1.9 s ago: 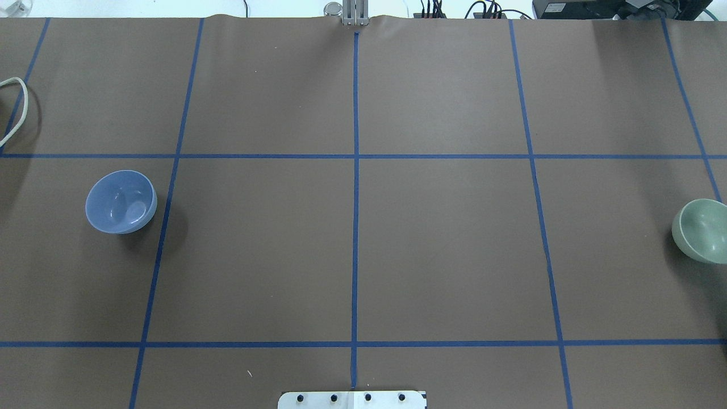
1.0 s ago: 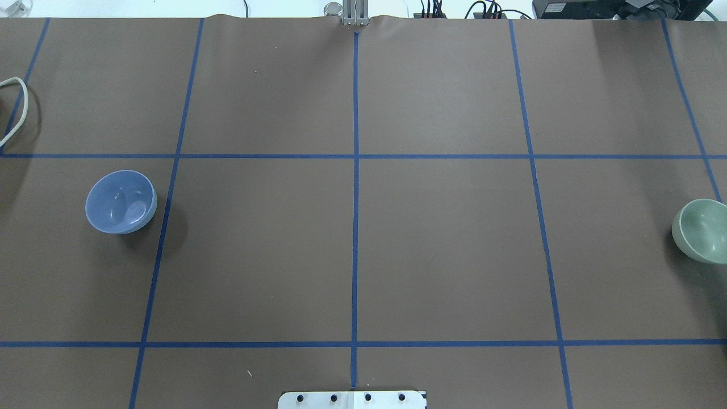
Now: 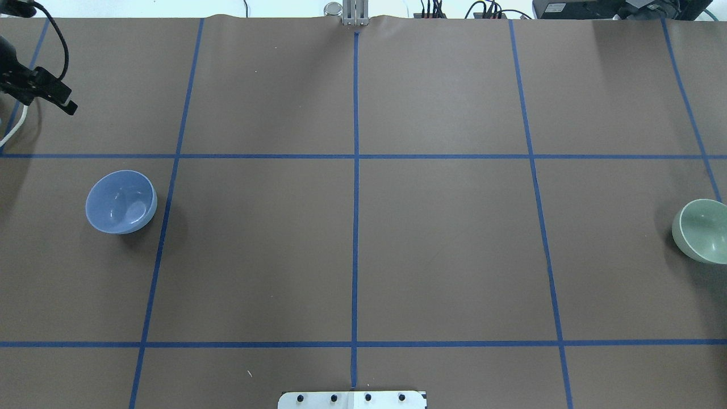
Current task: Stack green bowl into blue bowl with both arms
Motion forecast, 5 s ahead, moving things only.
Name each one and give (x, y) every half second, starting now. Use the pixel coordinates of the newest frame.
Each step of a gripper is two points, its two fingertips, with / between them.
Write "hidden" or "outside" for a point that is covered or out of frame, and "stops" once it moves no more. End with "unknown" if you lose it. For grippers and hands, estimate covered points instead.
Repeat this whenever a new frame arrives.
blue bowl: (122, 202) (122, 202) (122, 202) (122, 202) (122, 202) (122, 202) (127, 203) (134, 202) (162, 190) (182, 177) (196, 167)
robot's left gripper: (31, 100)/(71, 110) (65, 123)/(101, 132) (80, 156)/(115, 164) (74, 174)/(109, 182) (84, 190)/(119, 199) (92, 193)/(120, 200) (104, 195)/(116, 198) (114, 198)/(115, 199) (138, 187)/(139, 188) (163, 171)/(164, 171) (171, 166)/(173, 166)
robot's right gripper: outside outside outside outside outside outside outside outside outside (724, 227)/outside outside

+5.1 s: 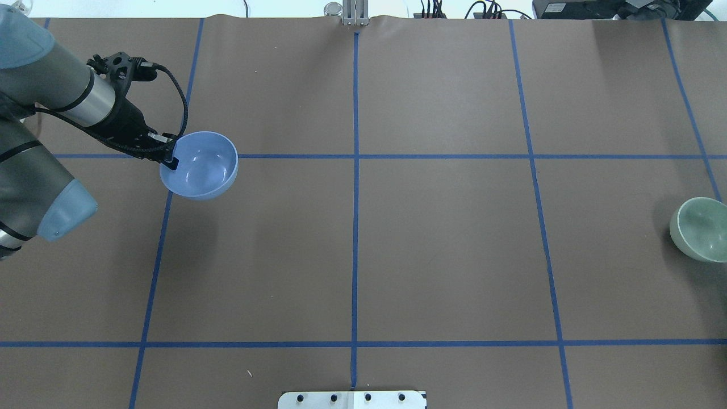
blue bowl: (199, 165) (250, 172) (302, 192) (337, 207) (355, 215) (358, 220) stops
green bowl: (703, 229) (679, 201) (647, 160) (620, 124) (605, 107) (596, 100) (548, 101) (489, 126) (433, 163) (376, 200) (354, 214)
robot's left gripper: (174, 165)/(176, 165) (219, 171)/(221, 171) (273, 193)/(275, 193) (311, 211)/(313, 211) (327, 219)/(329, 219) (329, 220)/(331, 220) (281, 194)/(319, 195) (148, 137)/(187, 140) (4, 122)/(40, 132) outside outside
robot's right gripper: outside (708, 199)/(710, 199) (675, 159)/(676, 159) (647, 122)/(649, 123) (629, 108)/(631, 109) (625, 106)/(627, 106) (589, 101)/(591, 102) (497, 145)/(499, 146) (428, 188)/(430, 189) (392, 216)/(394, 216) (384, 220)/(386, 221)

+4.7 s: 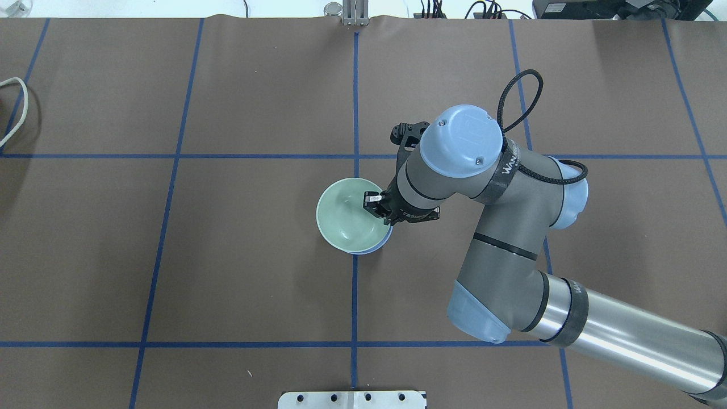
robot's right gripper: (387, 220)/(390, 220) (385, 221)/(387, 221) (390, 217)/(392, 217) (388, 213)/(390, 213) (386, 212)/(388, 212) (388, 214)/(390, 214) (389, 215)/(391, 216) (374, 214)/(398, 216) (391, 164)/(435, 170) (516, 90)/(558, 93) (651, 80)/(693, 78)

